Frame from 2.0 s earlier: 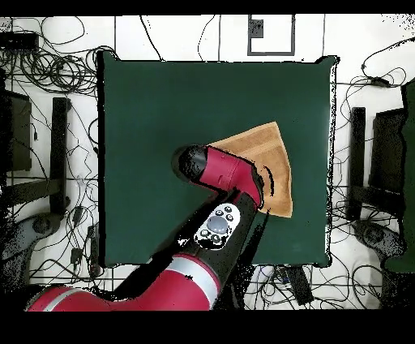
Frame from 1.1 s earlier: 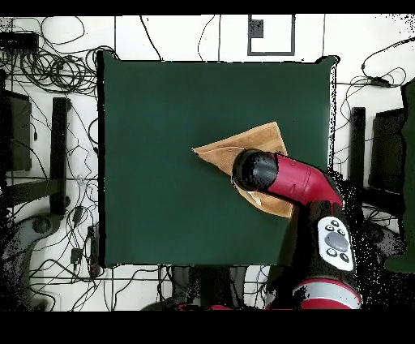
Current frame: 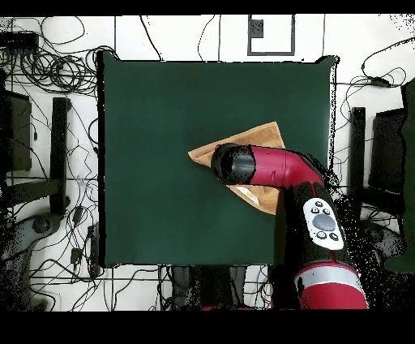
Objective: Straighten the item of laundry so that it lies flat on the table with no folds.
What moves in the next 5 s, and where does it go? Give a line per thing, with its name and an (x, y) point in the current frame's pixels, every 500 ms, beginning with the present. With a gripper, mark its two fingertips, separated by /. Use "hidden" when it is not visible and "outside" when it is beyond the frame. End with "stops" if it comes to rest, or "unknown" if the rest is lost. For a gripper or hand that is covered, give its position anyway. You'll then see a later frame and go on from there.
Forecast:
orange towel: (247, 167) (246, 167) (246, 167) (246, 167) (245, 168) (244, 169) (243, 171) (243, 172) (243, 174) stops
gripper: (236, 154)/(236, 154) (228, 155)/(228, 155) (223, 155)/(223, 155) (222, 159)/(222, 159) (221, 162)/(221, 162) (214, 169)/(214, 169) (209, 178)/(209, 178) (212, 184)/(212, 184) (223, 192)/(223, 192) (222, 202)/(222, 202) (218, 205)/(218, 205)

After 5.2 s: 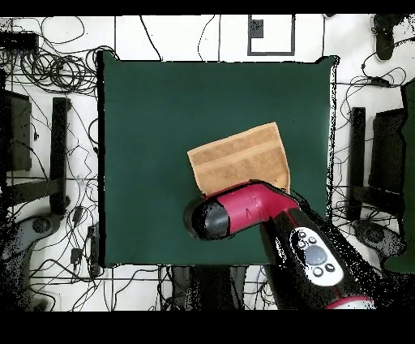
orange towel: (241, 177) (233, 180) (230, 182) stops
gripper: (213, 206)/(213, 206) (198, 208)/(198, 208) (192, 211)/(192, 211) (188, 216)/(198, 212) (193, 218)/(205, 214) (200, 204)/(213, 201) (227, 176)/(241, 176) (262, 152)/(277, 154) (275, 136)/(290, 138) (267, 134)/(281, 136) (262, 138)/(275, 140)

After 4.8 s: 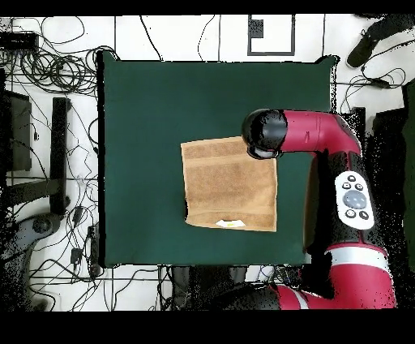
gripper: (262, 136)/(275, 139) (263, 138)/(276, 140) (265, 134)/(278, 136) (262, 131)/(275, 134) (256, 129)/(268, 132) (258, 126)/(270, 128) (260, 121)/(272, 124) (257, 117)/(269, 120) (252, 121)/(264, 124) (249, 129)/(261, 131) (249, 130)/(260, 133)

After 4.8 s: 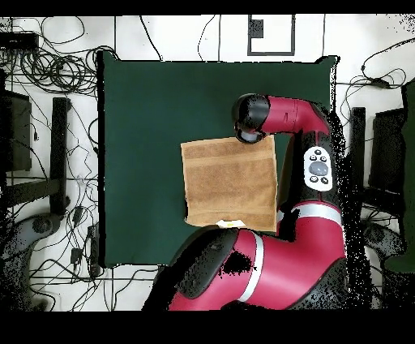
gripper: (249, 130)/(260, 133) (249, 130)/(260, 133) (248, 131)/(260, 134) (246, 136)/(258, 139) (246, 138)/(258, 141) (243, 144)/(255, 147) (240, 151)/(252, 153) (237, 155)/(249, 158) (234, 161)/(246, 164) (231, 162)/(243, 164) (227, 158)/(239, 160)

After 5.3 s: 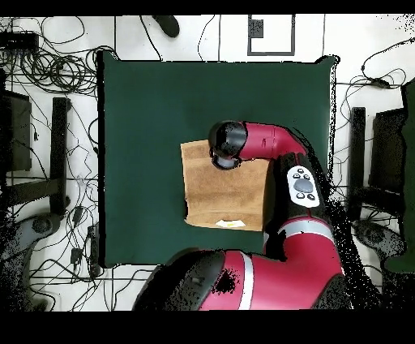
gripper: (224, 156)/(235, 158) (217, 155)/(228, 158) (213, 155)/(225, 157) (211, 155)/(222, 157) (206, 157)/(218, 159) (206, 157)/(218, 159) (206, 156)/(218, 158) stops

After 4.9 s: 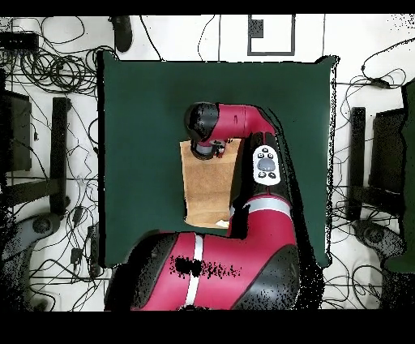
gripper: (206, 154)/(218, 156) (206, 154)/(218, 156) (206, 154)/(218, 156) (206, 154)/(218, 156) (206, 154)/(218, 156) (206, 154)/(218, 156) (206, 153)/(218, 156) (206, 153)/(218, 155) (205, 149)/(217, 151) (205, 143)/(217, 145) (205, 143)/(217, 145)

